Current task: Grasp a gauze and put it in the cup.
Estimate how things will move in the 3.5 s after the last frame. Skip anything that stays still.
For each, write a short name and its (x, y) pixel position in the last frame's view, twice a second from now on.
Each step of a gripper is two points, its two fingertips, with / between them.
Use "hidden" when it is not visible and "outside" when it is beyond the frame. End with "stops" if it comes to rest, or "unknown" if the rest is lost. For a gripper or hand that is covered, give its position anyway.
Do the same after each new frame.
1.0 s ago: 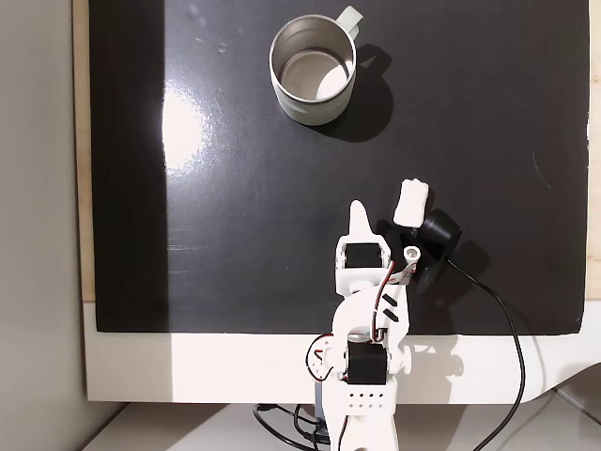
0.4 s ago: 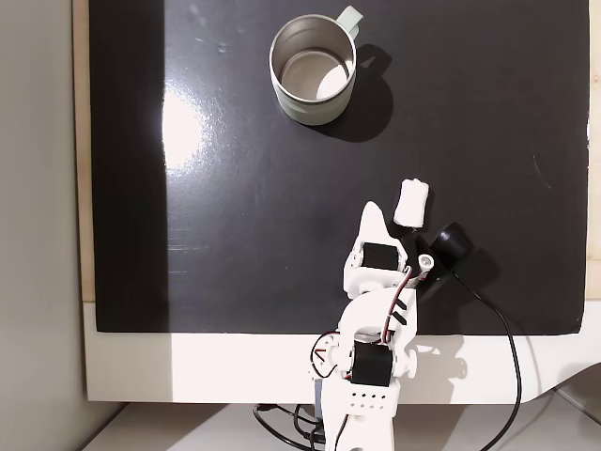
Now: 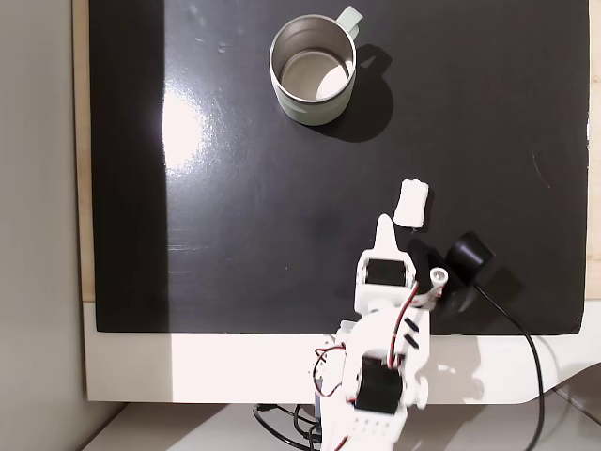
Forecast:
gripper: (388, 219)/(388, 218) (441, 232)/(435, 216) (441, 230)/(405, 202) (439, 214)/(404, 189) (422, 220)/(402, 206) (420, 214)/(416, 210) (379, 153)/(374, 147) (333, 86)/(331, 79)

